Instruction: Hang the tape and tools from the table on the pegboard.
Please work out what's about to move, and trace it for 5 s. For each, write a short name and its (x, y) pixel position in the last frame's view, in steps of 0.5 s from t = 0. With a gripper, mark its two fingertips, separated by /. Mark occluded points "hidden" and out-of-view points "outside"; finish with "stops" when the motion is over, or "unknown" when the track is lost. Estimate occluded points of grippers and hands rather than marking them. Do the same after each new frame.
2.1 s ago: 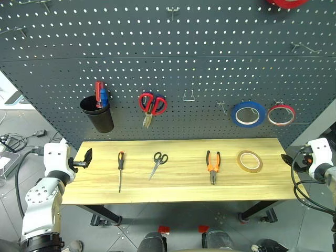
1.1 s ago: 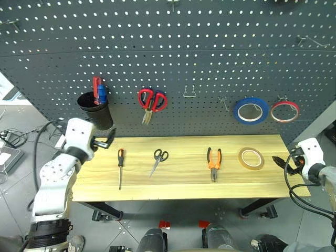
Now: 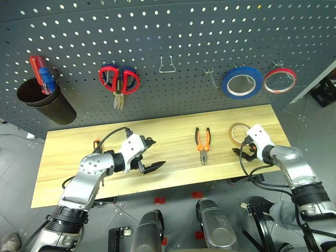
yellow tape roll: (240, 134) (246, 128) (253, 121) (240, 97) (226, 83) (217, 86) (214, 85) (212, 84) (210, 84) hidden hidden
orange and black pliers: (203, 145) (204, 143) (205, 142) (205, 142) (205, 142) (205, 142) (203, 141) (202, 141) (199, 135) (192, 108) (184, 82)
black-handled scissors: (143, 150) (143, 146) (143, 145) (143, 144) (143, 144) (143, 144) (141, 145) (138, 145) stops
left gripper: (156, 142)/(166, 161) (154, 138)/(166, 157) (156, 134)/(168, 154) (155, 125)/(169, 146) (156, 120)/(170, 140) (151, 122)/(164, 143) (145, 130)/(156, 152) (140, 138)/(148, 161) (135, 140)/(143, 164) (130, 130)/(142, 152) (125, 119)/(140, 139)
right gripper: (232, 149)/(252, 140) (233, 141)/(249, 134) (238, 133)/(247, 129) (220, 115)/(226, 110) (211, 100)/(218, 95) (204, 130)/(225, 113) (199, 135)/(222, 123) (194, 140)/(219, 133) (188, 138)/(214, 134) (181, 112)/(203, 106) (174, 86)/(193, 78)

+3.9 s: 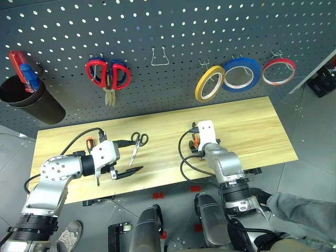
orange and black pliers: (201, 141) (193, 114) (186, 87) (174, 52) (152, 27) (142, 30) (158, 40) (166, 47) (168, 48) stops
black-handled scissors: (137, 146) (137, 146) (138, 146) (137, 146) (136, 146) (136, 146) (138, 146) (141, 145) (141, 144) (142, 142) (142, 140)
left gripper: (136, 142)/(144, 166) (131, 132)/(142, 154) (126, 121)/(140, 142) (119, 110)/(138, 129) (116, 104)/(137, 122) (116, 100)/(137, 117) (116, 108)/(137, 122) (118, 130)/(141, 140) (123, 145)/(144, 154) (128, 146)/(144, 152) (134, 143)/(143, 147)
right gripper: (190, 143)/(216, 140) (182, 117)/(205, 112) (175, 92)/(195, 84) (162, 61)/(181, 50) (136, 30)/(155, 21) (130, 36)/(148, 25) (144, 54)/(169, 43) (159, 94)/(183, 79) (168, 140)/(185, 123) (174, 147)/(188, 129) (179, 145)/(193, 125)

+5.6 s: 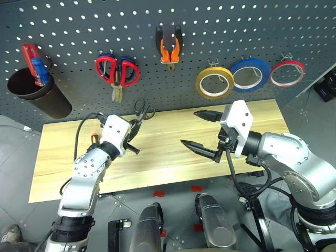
orange and black pliers: (170, 48) (170, 48) (170, 48) (171, 48) (171, 48) (171, 48) (173, 48) (172, 48) (169, 48) (174, 51) (182, 60)
black-handled scissors: (140, 117) (129, 97) (117, 88) (117, 86) (114, 85) (116, 79) (117, 79) (116, 80) (114, 79) (121, 81) (131, 86)
orange and black screwdriver: (98, 154) (98, 154) (98, 154) (98, 154) (98, 154) (98, 154) (99, 153) (98, 153) (91, 157) (84, 125) (50, 73)
left gripper: (135, 120)/(140, 121) (124, 101)/(129, 103) (112, 94)/(118, 96) (111, 94)/(118, 95) (105, 98)/(116, 100) (91, 126)/(120, 127) (76, 140)/(106, 143) (89, 147)/(102, 146) (89, 150)/(95, 150) (81, 119)/(88, 120) (44, 66)/(54, 70)
right gripper: (181, 140)/(193, 113) (181, 131)/(195, 101) (180, 127)/(194, 97) (180, 127)/(194, 97) (177, 128)/(190, 98) (176, 133)/(188, 105) (162, 141)/(175, 117) (157, 139)/(170, 116) (161, 142)/(172, 116) (159, 130)/(169, 98) (155, 120)/(164, 84)

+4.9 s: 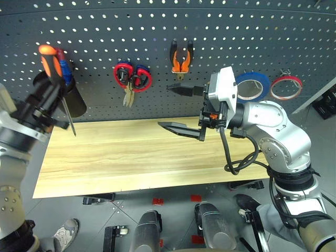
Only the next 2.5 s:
yellow tape roll: hidden (224, 94) hidden (212, 92) hidden (209, 100)
orange and black pliers: (181, 59) (186, 63) (170, 63) (171, 64) (171, 68) (171, 72)
black-handled scissors: (130, 86) (135, 87) (120, 90) (121, 91) (122, 94) (125, 97)
orange and black screwdriver: (57, 83) (25, 34) (34, 40) (27, 63) (33, 89) (41, 90)
left gripper: (52, 78)/(62, 82) (13, 19)/(24, 21) (25, 33)/(37, 34) (8, 41)/(26, 42) (9, 60)/(47, 60) (46, 94)/(90, 96)
right gripper: (158, 122)/(166, 87) (145, 109)/(155, 72) (145, 104)/(156, 70) (145, 108)/(157, 74) (155, 115)/(168, 86) (177, 121)/(193, 98)

